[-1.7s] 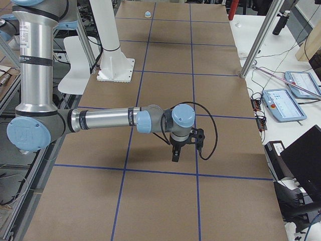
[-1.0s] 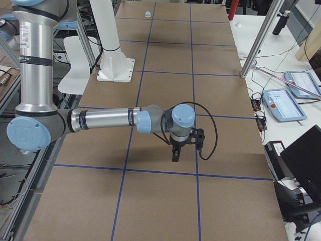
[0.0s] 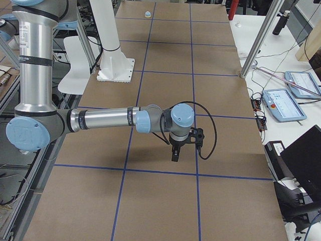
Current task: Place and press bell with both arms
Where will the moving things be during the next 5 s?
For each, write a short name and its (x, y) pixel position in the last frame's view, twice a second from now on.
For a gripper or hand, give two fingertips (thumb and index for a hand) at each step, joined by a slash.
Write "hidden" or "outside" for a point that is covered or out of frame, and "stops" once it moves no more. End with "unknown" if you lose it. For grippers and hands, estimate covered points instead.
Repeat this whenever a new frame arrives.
human hand: outside outside outside outside (312, 16)/(308, 15) (311, 16)/(307, 14) (309, 16)/(305, 14) (308, 16)/(303, 14) stops
robot's left gripper: outside outside outside outside/(159, 5) (148, 5)/(156, 8) (145, 12)/(153, 13) (146, 17)/(154, 18) (145, 15)/(153, 16) (144, 14)/(152, 14) stops

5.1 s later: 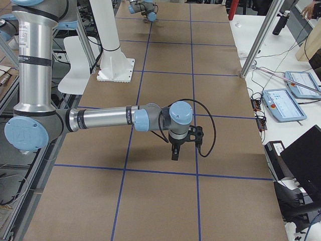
robot's left gripper: (142, 15)/(150, 15) (142, 16)/(150, 16) (141, 15)/(149, 16) (141, 15)/(149, 16) (142, 13)/(147, 14) (141, 6)/(147, 7) (151, 2)/(156, 4) (169, 2)/(174, 4) (187, 9)/(193, 12) (200, 24)/(205, 27) (201, 41)/(203, 44)

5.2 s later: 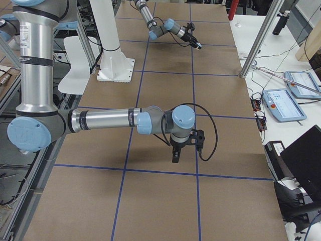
small blue and white bell: (199, 46) (194, 56) (190, 66) (187, 72) (185, 74) (183, 76) stops
robot's left gripper: (199, 46)/(200, 50) (197, 59)/(196, 63) (194, 66)/(192, 70) (190, 72)/(188, 77) (189, 74)/(186, 78) (188, 74)/(186, 78) (188, 71)/(184, 77) (194, 63)/(190, 69) (203, 47)/(201, 52) (203, 30)/(201, 34) (201, 15)/(199, 20)
robot's right gripper: (177, 143)/(175, 159) (177, 144)/(175, 160) (177, 145)/(174, 162) (176, 146)/(174, 162) (177, 146)/(174, 162) (176, 146)/(174, 163) (177, 146)/(175, 163) (182, 142)/(181, 158) (191, 128)/(192, 144) (195, 99)/(197, 112) (188, 77)/(188, 88)

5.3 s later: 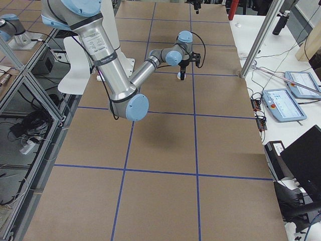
robot's left gripper: (198, 10)/(196, 15) (196, 9)/(194, 14) (192, 7)/(189, 12) (189, 4)/(187, 10) (189, 4)/(187, 10) (189, 4)/(187, 10) (189, 4)/(187, 10) (189, 4)/(187, 10) (189, 4)/(187, 10) (188, 0)/(185, 6) outside
robot's right gripper: (183, 71)/(182, 80) (182, 70)/(182, 76) (182, 70)/(181, 73) (183, 69)/(183, 71) (184, 72)/(184, 72) (184, 71)/(184, 71) (183, 73)/(183, 73) (183, 73)/(183, 73) (184, 67)/(184, 70) (184, 74)/(184, 83) (187, 100)/(188, 112)

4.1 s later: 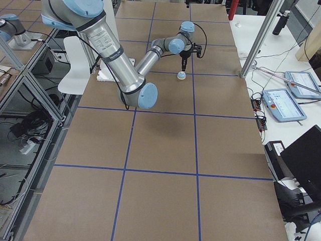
robot's left gripper: (189, 4)/(186, 9) outside/(185, 4) outside outside outside stops
robot's right gripper: (184, 68)/(183, 71) (185, 77)/(185, 87) (187, 104)/(188, 116) (184, 128)/(183, 143) (182, 140)/(180, 156) (177, 138)/(175, 155) (171, 141)/(169, 158) (166, 147)/(165, 165) stops

